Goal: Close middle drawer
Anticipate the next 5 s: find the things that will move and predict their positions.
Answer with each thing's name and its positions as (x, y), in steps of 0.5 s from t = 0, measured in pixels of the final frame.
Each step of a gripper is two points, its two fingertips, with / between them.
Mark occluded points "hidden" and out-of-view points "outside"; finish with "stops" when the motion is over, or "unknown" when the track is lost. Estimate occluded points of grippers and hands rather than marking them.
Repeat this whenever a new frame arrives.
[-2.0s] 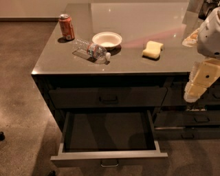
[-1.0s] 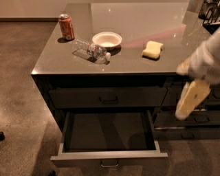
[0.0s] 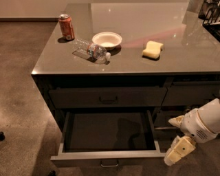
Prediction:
robot gripper: (169, 121)/(167, 163) (159, 135)/(157, 171) (154, 140)/(152, 174) (151, 141)/(150, 175) (143, 150)/(142, 175) (136, 164)/(136, 175) (134, 172)/(134, 175) (126, 170)/(126, 173) (120, 165)/(120, 167) (119, 163)/(119, 165) (116, 160)/(116, 162)

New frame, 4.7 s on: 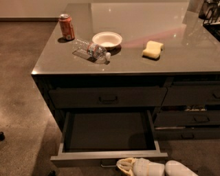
dark gray drawer with metal handle: (109, 138) (109, 136) (109, 137) (109, 137) (108, 135) (108, 132) stops
robot gripper: (117, 163)/(117, 165) (115, 159)/(115, 161) (114, 160)/(114, 162) (114, 160)/(114, 162) (115, 156)/(114, 158) (117, 150)/(114, 158) (122, 144)/(113, 168) (122, 141)/(113, 164) (121, 141)/(116, 152) (120, 142)/(115, 156) (120, 142)/(113, 167)

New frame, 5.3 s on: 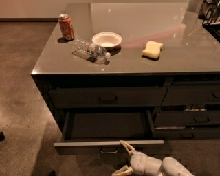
dark gray drawer with metal handle: (108, 131) (108, 130) (108, 130) (108, 130) (108, 130) (108, 129) (108, 128) (108, 125) (108, 124) stops
robot gripper: (121, 141)/(112, 175) (123, 139)/(113, 172) (123, 140)/(113, 166) (118, 149)/(115, 157) (117, 153)/(117, 154) (117, 151)/(117, 153) (116, 149)/(116, 151) (115, 147)/(114, 148) (111, 141)/(110, 143) (110, 141)/(109, 143) (109, 139)/(109, 141)

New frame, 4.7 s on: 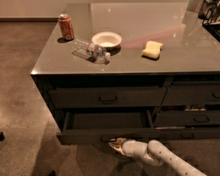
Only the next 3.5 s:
dark gray drawer with metal handle: (108, 124) (108, 122) (108, 120) (108, 119) (108, 117) (108, 116) stops
robot gripper: (110, 141)/(109, 143) (109, 139)/(108, 140) (108, 136)/(108, 138) (109, 133)/(109, 134) (109, 130)/(109, 131) (110, 127)/(110, 128) stops

